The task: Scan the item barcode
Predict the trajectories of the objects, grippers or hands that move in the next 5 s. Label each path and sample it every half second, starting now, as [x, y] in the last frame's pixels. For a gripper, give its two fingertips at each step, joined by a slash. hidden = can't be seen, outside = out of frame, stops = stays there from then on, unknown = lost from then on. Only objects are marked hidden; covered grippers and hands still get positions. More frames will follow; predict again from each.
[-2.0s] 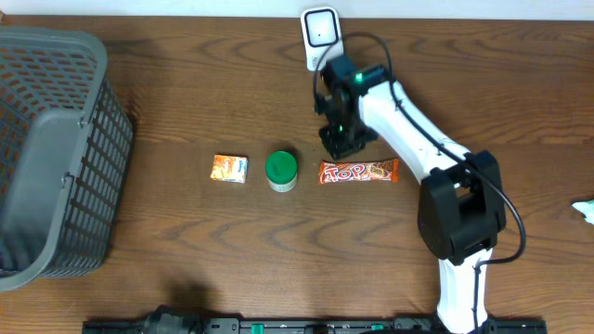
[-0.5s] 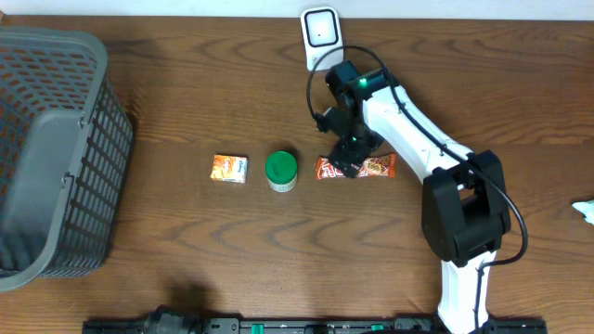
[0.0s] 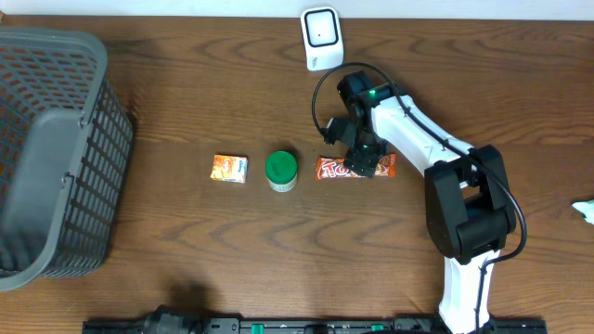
orange Top candy bar: [355, 167] [355, 164] [330, 190] [335, 169] [335, 153] [332, 141] [334, 150] [337, 163] [326, 186] [311, 204] [307, 207]
robot's right gripper: [359, 173]/[372, 147] [361, 167]/[362, 167] [331, 205]/[331, 205] [332, 180]/[332, 180] [335, 157]/[335, 157] [331, 151]/[331, 151] [311, 149]/[311, 149] [331, 167]/[331, 167] [332, 188]/[333, 188] [323, 193]/[335, 197] [305, 233]/[340, 218]

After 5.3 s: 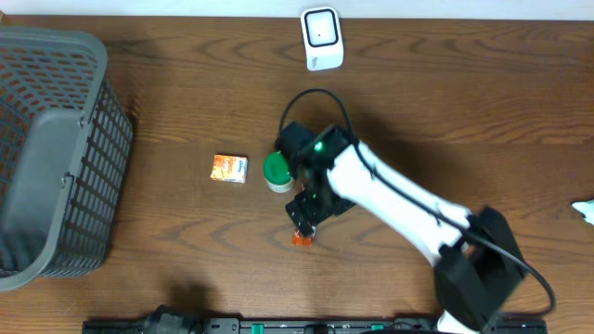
orange Top candy bar: [307, 207] [307, 207] [307, 207] [309, 207] [310, 208] [306, 205] [303, 203] [313, 207] [323, 211] [339, 207] [348, 201]
robot's right gripper: [306, 230]/[345, 207] [313, 238]/[333, 203] [313, 258]/[325, 214] [312, 260]/[318, 220] [316, 245]/[317, 231] [301, 224]/[301, 224] [308, 214]/[308, 214] [331, 193]/[331, 193] [327, 219]/[327, 219] [359, 202]/[380, 200] [366, 191]/[366, 191]

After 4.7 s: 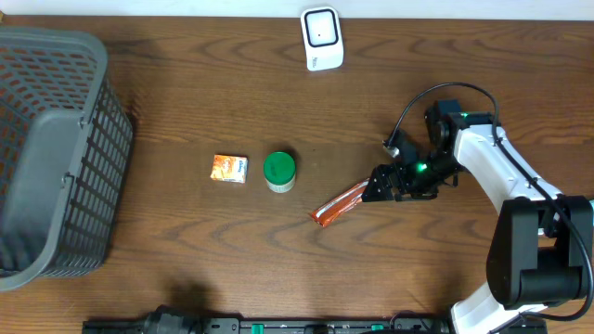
orange Top candy bar: [348, 201] [348, 201] [348, 201] [352, 209] stops
robot's right gripper: [364, 199]/[394, 200] [351, 171]/[351, 171] [326, 201]/[326, 201] [345, 221]/[345, 221] [346, 194]/[346, 194] [336, 213]/[336, 213] [312, 195]/[344, 189] [338, 194]/[366, 215] [341, 179]/[361, 202] [338, 185]/[355, 205] [341, 203]/[353, 217]

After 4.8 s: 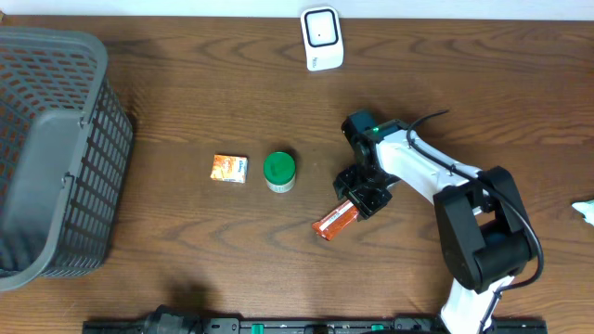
orange Top candy bar: [350, 213] [345, 208] [332, 187] [319, 151] [317, 148] [317, 148] [318, 148] [320, 148] [325, 150] [326, 150] [335, 154]
robot's right gripper: [342, 201]/[358, 219] [331, 204]/[345, 219] [325, 186]/[331, 192] [313, 149]/[322, 155] [315, 144]/[344, 158] [314, 118]/[348, 129] [291, 137]/[315, 144] [302, 147]/[317, 151] [314, 152]/[329, 155] [317, 151]/[327, 154] [329, 160]/[329, 160]

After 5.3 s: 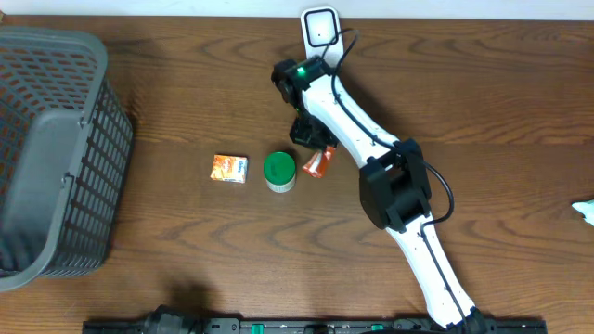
orange Top candy bar: [328, 144] [324, 149] [328, 157] [329, 156] [329, 156] [332, 154] [332, 155] [329, 140] [327, 125] [324, 133] [331, 146]
robot's right gripper: [322, 148]/[322, 148] [318, 158]/[319, 158] [316, 162]/[323, 164] [317, 152]/[331, 156] [317, 148]/[331, 152] [326, 155]/[333, 157] [331, 154]/[331, 154] [324, 116]/[324, 116] [336, 114]/[336, 114] [327, 122]/[327, 122] [340, 140]/[340, 140]

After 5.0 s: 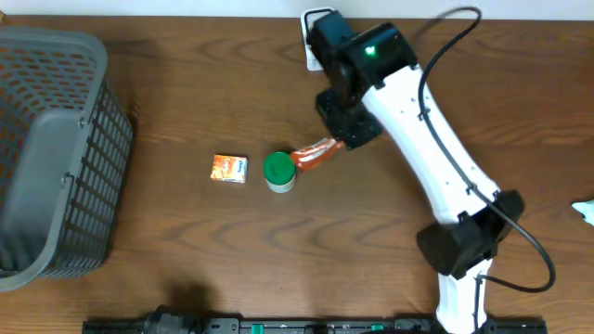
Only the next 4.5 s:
orange Top candy bar: [331, 146] [348, 162] [340, 133] [325, 104] [332, 83] [359, 46] [371, 37] [357, 43] [334, 11] [326, 3]
robot's right gripper: [340, 140]/[340, 140] [356, 164]/[356, 164] [336, 127]/[336, 127] [317, 104]/[317, 104] [318, 76]/[318, 76] [372, 40]/[372, 40] [374, 29]/[374, 29] [353, 49]/[353, 49] [341, 9]/[341, 9] [335, 1]/[335, 1]

